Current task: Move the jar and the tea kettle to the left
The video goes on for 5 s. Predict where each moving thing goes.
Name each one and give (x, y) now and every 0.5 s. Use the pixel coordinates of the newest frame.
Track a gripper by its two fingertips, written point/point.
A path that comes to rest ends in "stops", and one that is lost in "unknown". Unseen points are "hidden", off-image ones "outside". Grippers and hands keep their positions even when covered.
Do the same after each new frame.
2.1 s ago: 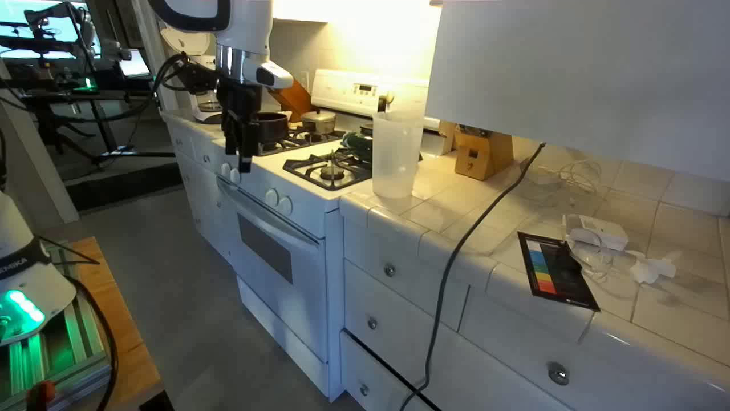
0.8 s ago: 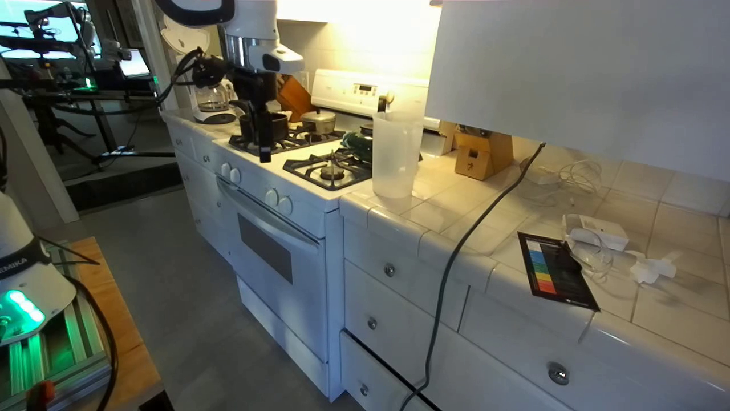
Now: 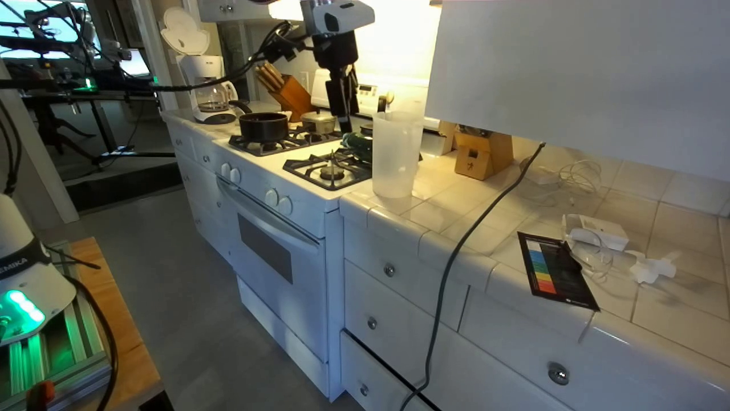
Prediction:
translucent plastic pitcher: (396, 155) (396, 155) (396, 155) (396, 155) (396, 155) (396, 155) (396, 155) (396, 155) (396, 155) (396, 155) (422, 161)
gripper: (349, 132)/(356, 114) (378, 119)/(393, 99) (376, 120)/(397, 101) (378, 122)/(410, 105) (394, 133)/(429, 120) (398, 123)/(432, 112) (390, 123)/(423, 115) (396, 138)/(424, 132) (406, 138)/(418, 136) (405, 138)/(418, 136) (424, 139)/(440, 138)

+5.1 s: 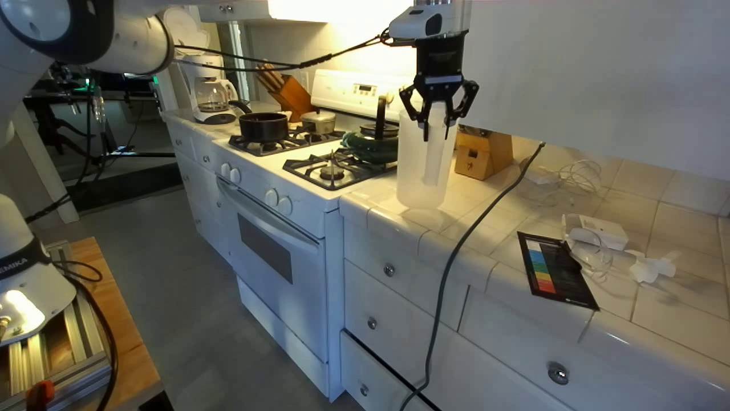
translucent plastic pitcher: (425, 162) (449, 168) (458, 179) (461, 185) stops
gripper: (427, 140)/(444, 139) (442, 147)/(460, 147) (443, 157)/(460, 159) (448, 163)/(465, 165) (437, 158)/(473, 161) (437, 115)/(487, 107) (421, 80)/(467, 65) (394, 92)/(428, 81) (380, 105)/(409, 95) (376, 108)/(398, 97) (369, 104)/(380, 93)

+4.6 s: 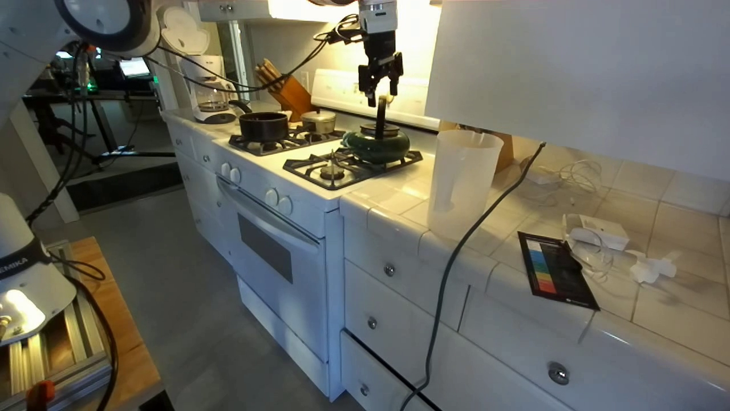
gripper: (373, 107)/(393, 96) (370, 104)/(378, 93) (373, 103)/(368, 92) (377, 102)/(361, 92) (376, 100)/(351, 92) (371, 100)/(344, 94) (374, 101)/(346, 95) (397, 96)/(367, 99) (403, 91)/(376, 99) (397, 96)/(371, 102) (393, 102)/(373, 105)

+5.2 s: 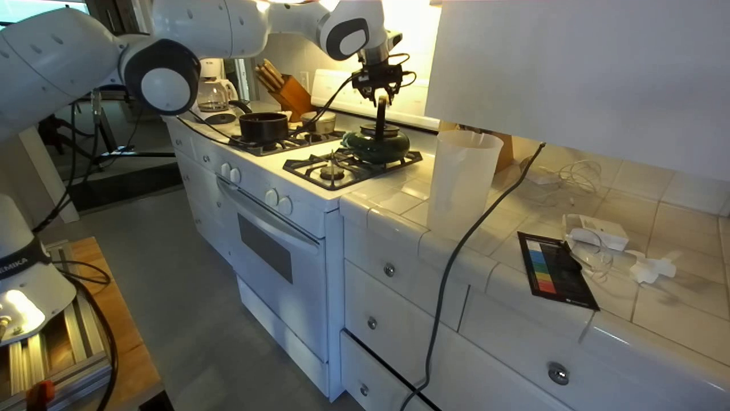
dark green tea kettle: (379, 138) (379, 138) (380, 138) (383, 135) (387, 127) (392, 121) (392, 124) (400, 121) (395, 125) (386, 129) (375, 131)
gripper: (391, 104)/(376, 106) (388, 105)/(380, 106) (388, 104)/(380, 106) (392, 103)/(383, 104) (398, 93)/(389, 93) (402, 85)/(393, 86) (404, 89)/(396, 90) (413, 81)/(404, 82) (409, 80)/(401, 81) (396, 104)/(389, 105) (376, 94)/(371, 96)

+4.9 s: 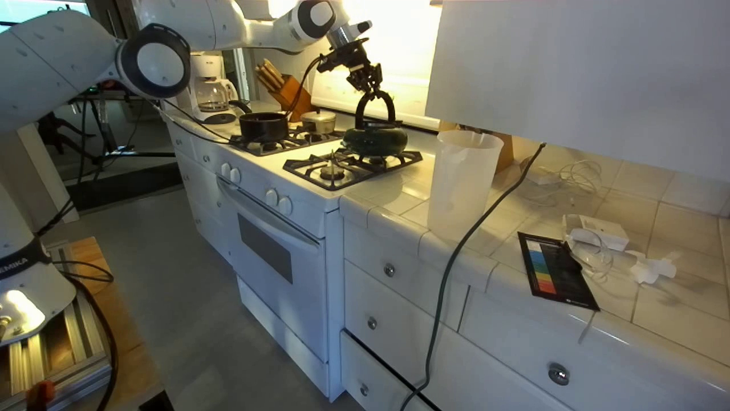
dark green tea kettle: (375, 131) (373, 128) (371, 130) (369, 129) (369, 137) (377, 142) (386, 140) (378, 144) (377, 154) (384, 162) (393, 165)
gripper: (380, 97)/(374, 98) (373, 92)/(369, 94) (372, 92)/(370, 95) (368, 91)/(366, 94) (368, 100)/(367, 102) (379, 106)/(381, 106) (385, 98)/(390, 98) (374, 96)/(382, 97) (373, 104)/(382, 107) (382, 111)/(391, 114) (393, 111)/(403, 114)

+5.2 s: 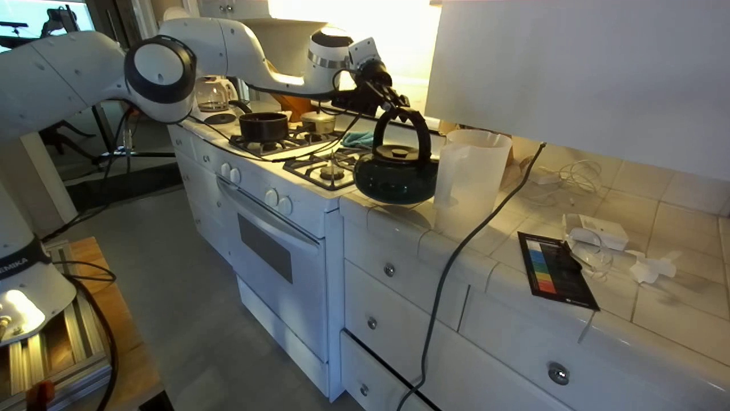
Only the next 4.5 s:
gripper: (396, 113)/(406, 116) (398, 120)/(407, 122) (398, 122)/(407, 124) (398, 127)/(407, 129) (396, 80)/(422, 85) (409, 58)/(430, 62) (398, 53)/(405, 56) (391, 65)/(387, 64) (392, 86)/(381, 80) (371, 98)/(356, 89)

